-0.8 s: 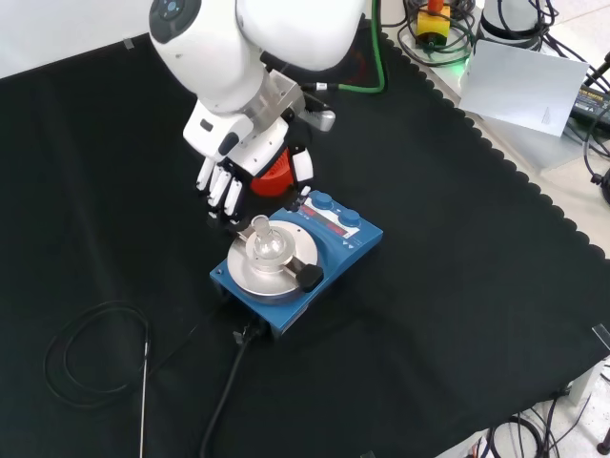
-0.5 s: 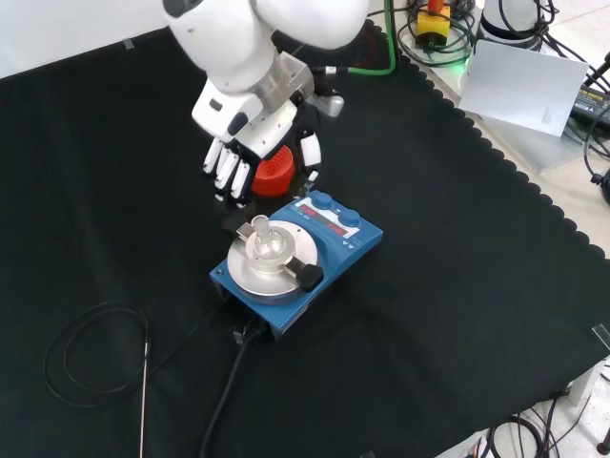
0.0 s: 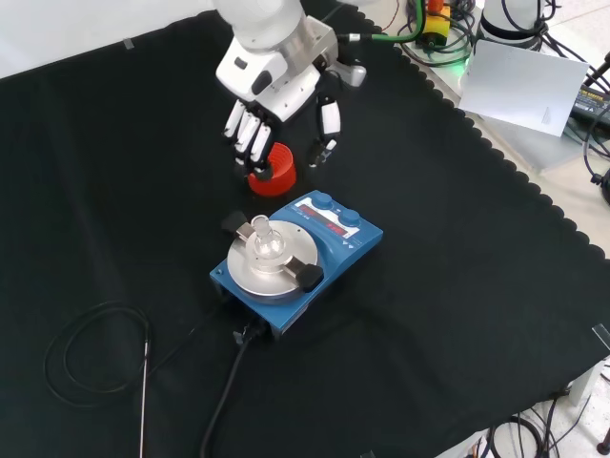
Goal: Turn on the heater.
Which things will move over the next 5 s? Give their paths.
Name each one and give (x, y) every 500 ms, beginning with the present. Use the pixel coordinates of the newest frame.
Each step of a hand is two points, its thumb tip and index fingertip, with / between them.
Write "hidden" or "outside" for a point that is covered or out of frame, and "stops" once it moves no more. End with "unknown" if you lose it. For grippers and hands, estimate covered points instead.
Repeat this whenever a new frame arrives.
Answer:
white five-fingered robot hand: (313, 163)/(264, 176) (337, 144)/(290, 154) (360, 145)/(316, 156) (377, 145)/(337, 157) (373, 141)/(339, 156) (367, 136)/(341, 159) (370, 142)/(347, 170) (376, 153)/(348, 187) (378, 156)/(340, 198) (379, 160)/(340, 205) (380, 164)/(343, 211)

